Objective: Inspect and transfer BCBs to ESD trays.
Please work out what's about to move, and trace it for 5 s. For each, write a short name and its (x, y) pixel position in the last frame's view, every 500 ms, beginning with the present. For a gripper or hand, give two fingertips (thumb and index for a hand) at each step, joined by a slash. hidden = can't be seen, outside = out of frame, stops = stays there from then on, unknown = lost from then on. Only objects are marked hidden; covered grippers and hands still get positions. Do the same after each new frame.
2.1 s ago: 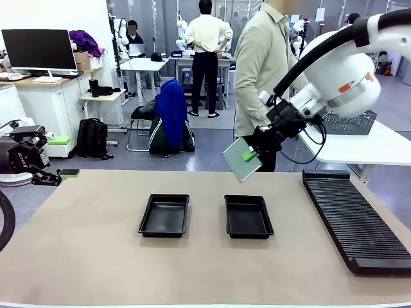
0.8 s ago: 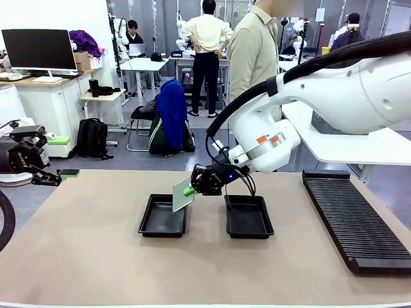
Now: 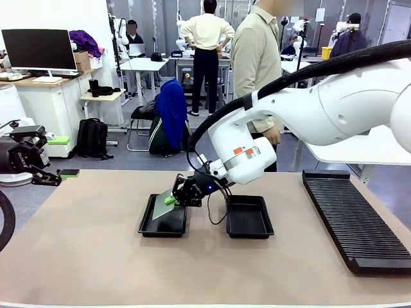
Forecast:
green circuit board: (164, 204) (162, 209) (162, 210) (161, 211) (161, 213) (161, 215) (162, 216) (164, 217) stops
robot's right gripper: (168, 201)/(168, 201) (166, 206)/(166, 206) (166, 208)/(166, 208) (166, 208)/(166, 208) (166, 208)/(166, 208) (168, 215)/(164, 210) (174, 215)/(163, 206) (179, 214)/(161, 203) (187, 209)/(162, 197) (197, 205)/(170, 197) (197, 205)/(170, 197)

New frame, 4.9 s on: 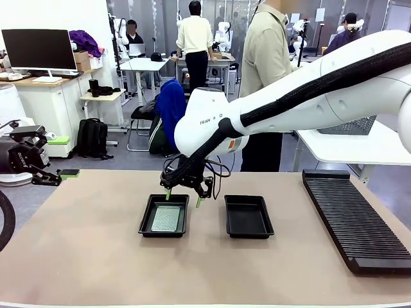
robot's left gripper: (69, 143)/(78, 172) (69, 143)/(78, 172) (69, 143)/(78, 172) (69, 143)/(78, 172) (71, 140)/(76, 169) (90, 134)/(82, 161) (115, 133)/(98, 157) (131, 150)/(108, 168) (141, 167)/(115, 181) (151, 184)/(124, 194) (149, 196)/(121, 201)
robot's right gripper: (197, 205)/(171, 197) (197, 205)/(170, 197) (197, 205)/(170, 197) (197, 205)/(170, 197) (196, 198)/(170, 188) (201, 197)/(177, 183) (211, 200)/(189, 183) (216, 202)/(198, 183) (220, 203)/(202, 184) (222, 206)/(204, 187) (225, 210)/(207, 191)

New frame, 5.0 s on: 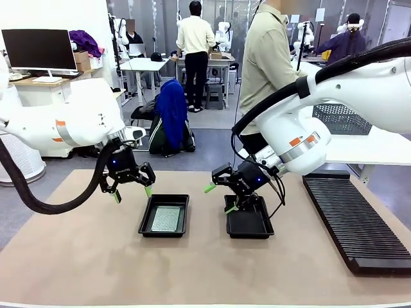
robot's left gripper: (149, 196)/(121, 201) (152, 202)/(124, 204) (154, 202)/(127, 202) (158, 207)/(132, 206) (158, 212)/(132, 211) (158, 213)/(133, 212) (158, 213)/(133, 212) (156, 215)/(135, 214) (155, 215)/(138, 214) (154, 215)/(141, 214) (152, 214)/(143, 214)

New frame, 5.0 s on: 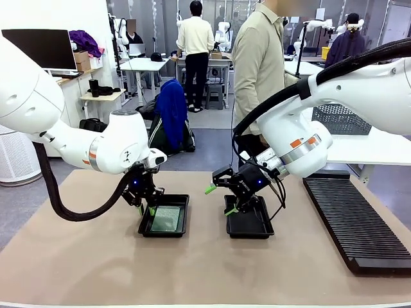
green circuit board: (166, 219) (165, 219) (164, 220) (162, 220) (161, 219) (153, 221) (138, 221) (120, 219) (100, 219) (90, 221) (80, 222)
black plastic tray: (164, 216) (164, 216) (163, 216) (162, 217) (160, 217) (152, 218) (137, 218) (117, 215) (97, 215) (87, 217) (77, 218)
hand on the left: (270, 142)/(266, 146) outside outside outside outside (338, 112)/(343, 114) (336, 112)/(340, 114) (337, 111)/(342, 113) (341, 105)/(345, 106) (336, 89)/(341, 89) (332, 74)/(336, 72)
robot's left gripper: (152, 214)/(143, 214) (149, 213)/(145, 213) (148, 214)/(147, 214) (148, 214)/(147, 214) (146, 213)/(145, 213) (138, 214)/(137, 214) (124, 214)/(124, 214) (104, 212)/(104, 212) (84, 213)/(84, 213) (65, 215)/(64, 215) (60, 216)/(59, 216)

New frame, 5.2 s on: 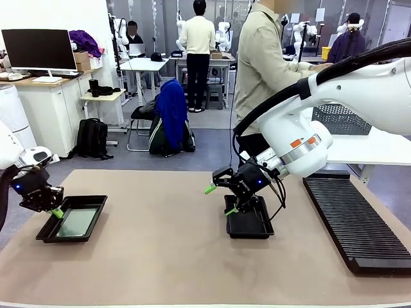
hand on the left: (330, 67)/(335, 65) (329, 67)/(334, 65) (329, 67)/(333, 65) (326, 68)/(331, 67) (323, 70)/(326, 71) (319, 71)/(323, 73) (317, 72)/(321, 74) outside outside outside outside
robot's left gripper: (60, 217)/(59, 217) (61, 218)/(60, 218) (61, 218)/(60, 218) (61, 218)/(61, 218) (66, 217)/(56, 219) (69, 214)/(49, 219) (70, 211)/(44, 217) (69, 209)/(43, 215) (65, 203)/(38, 208) (62, 196)/(35, 202) (58, 190)/(29, 197)

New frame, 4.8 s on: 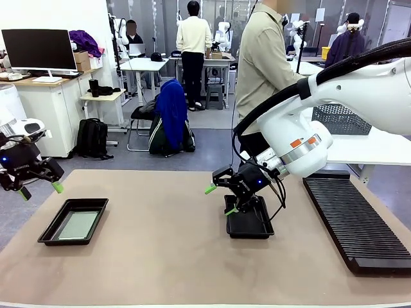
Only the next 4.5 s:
green circuit board: hidden hidden hidden hidden hidden hidden hidden (313, 105) (338, 141) (352, 187)
hand on the left: outside outside outside outside outside (318, 69)/(321, 71) outside (224, 147)/(223, 151) (216, 152)/(214, 154) (213, 154)/(211, 157)
hand on the right: outside outside outside outside outside outside outside outside (353, 153)/(356, 155) (353, 176)/(356, 179)

